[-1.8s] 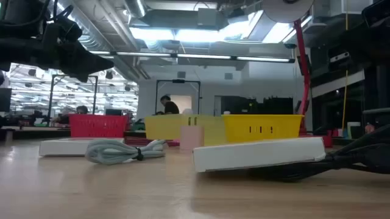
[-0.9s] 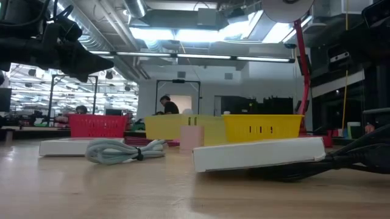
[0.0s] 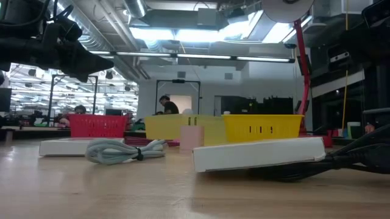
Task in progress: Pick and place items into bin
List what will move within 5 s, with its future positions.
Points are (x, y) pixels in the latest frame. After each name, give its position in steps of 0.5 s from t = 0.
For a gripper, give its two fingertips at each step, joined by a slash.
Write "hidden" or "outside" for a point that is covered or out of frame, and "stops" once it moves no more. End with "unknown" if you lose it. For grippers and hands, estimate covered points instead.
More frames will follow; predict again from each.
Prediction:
robot's left gripper: (113, 66)/(112, 66) (113, 66)/(112, 66) (113, 66)/(113, 66) (113, 66)/(112, 66) (113, 66)/(113, 66) (113, 66)/(113, 66) (108, 56)/(108, 56) (112, 48)/(112, 48) (127, 53)/(127, 53) (135, 58)/(135, 58) (144, 67)/(144, 67)
robot's right gripper: (341, 38)/(341, 38) (341, 38)/(341, 38) (341, 38)/(341, 38) (341, 38)/(341, 38) (341, 38)/(341, 38) (340, 35)/(340, 35) (329, 33)/(329, 33) (319, 37)/(319, 37) (309, 32)/(309, 32) (286, 36)/(286, 36) (272, 36)/(272, 36)

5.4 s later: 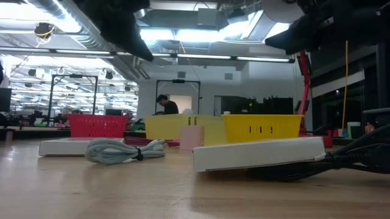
robot's left gripper: (152, 61)/(152, 61) (173, 69)/(172, 69) (180, 75)/(176, 80) (185, 68)/(180, 75) (197, 73)/(191, 75) (208, 102)/(199, 105) (203, 109)/(194, 111) (197, 127)/(188, 132) (196, 130)/(187, 134) (192, 133)/(184, 138) (192, 133)/(186, 136)

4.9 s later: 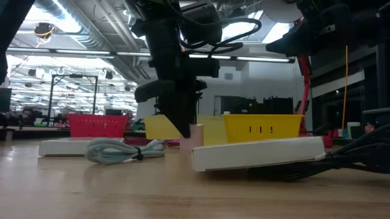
pink plug charger: (191, 136) (190, 124) (190, 88) (191, 49) (186, 34) (190, 27) (188, 36) (172, 43) (142, 46) (122, 60) (112, 79)
robot's left gripper: (192, 133)/(186, 136) (186, 128)/(179, 131) (193, 71)/(186, 69) (191, 45)/(186, 42) (187, 31)/(182, 29) (190, 27)/(186, 24) (187, 39)/(188, 38) (170, 42)/(172, 41) (138, 45)/(140, 43) (117, 61)/(118, 58) (101, 80)/(103, 78)

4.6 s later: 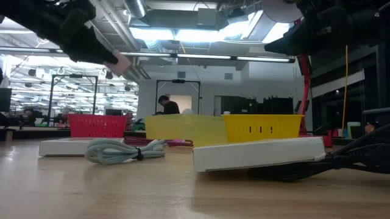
pink plug charger: (118, 63) (110, 83) (103, 102) (98, 114) hidden hidden hidden hidden hidden hidden hidden
robot's left gripper: (114, 65)/(116, 63) (96, 84)/(98, 83) (95, 104)/(96, 104) (99, 110)/(99, 113) (100, 109)/(101, 111) (113, 96)/(113, 96) (128, 67)/(127, 66) (124, 43)/(124, 42) (124, 49)/(124, 49) (116, 35)/(116, 35) (74, 51)/(74, 51)
robot's right gripper: (264, 49)/(264, 49) (260, 50)/(260, 50) (257, 45)/(257, 45) (257, 44)/(257, 44) (257, 44)/(257, 44) (257, 44)/(257, 44) (258, 43)/(258, 43) (259, 39)/(259, 39) (251, 51)/(251, 51) (208, 38)/(208, 38) (162, 58)/(162, 58)

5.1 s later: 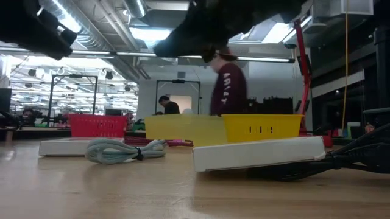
robot's left gripper: (67, 54)/(66, 54) (50, 92)/(50, 92) (55, 114)/(54, 113) (59, 126)/(59, 126) (63, 136)/(62, 136) (60, 138)/(59, 138) (57, 137)/(57, 137) (55, 132)/(55, 132) (54, 134)/(54, 134) (57, 133)/(57, 133) (60, 134)/(60, 134)
robot's right gripper: (155, 56)/(155, 56) (143, 59)/(143, 59) (145, 64)/(145, 64) stops

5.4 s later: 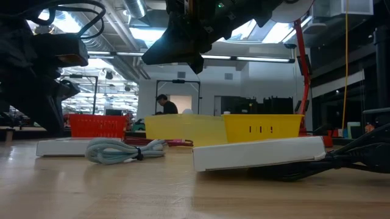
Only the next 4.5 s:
flat white box: (79, 147) (82, 147) (84, 147) (87, 147) (95, 147) (99, 147) (100, 147) (102, 147) (106, 148) (109, 148)
robot's left gripper: (60, 134)/(60, 134) (60, 140)/(60, 140) (54, 144)/(54, 144) (65, 129)/(65, 129) (67, 143)/(67, 143) (72, 129)/(72, 129) (79, 135)/(79, 135) (77, 146)/(77, 146) (72, 150)/(72, 150) (87, 131)/(86, 131)
robot's right gripper: (145, 64)/(145, 64) (145, 64)/(145, 64) (145, 64)/(145, 64) (144, 78)/(144, 78) (143, 76)/(143, 76) (142, 76)/(142, 76) (142, 76)/(142, 76) (142, 75)/(142, 75) (143, 76)/(143, 76) (144, 78)/(144, 78)

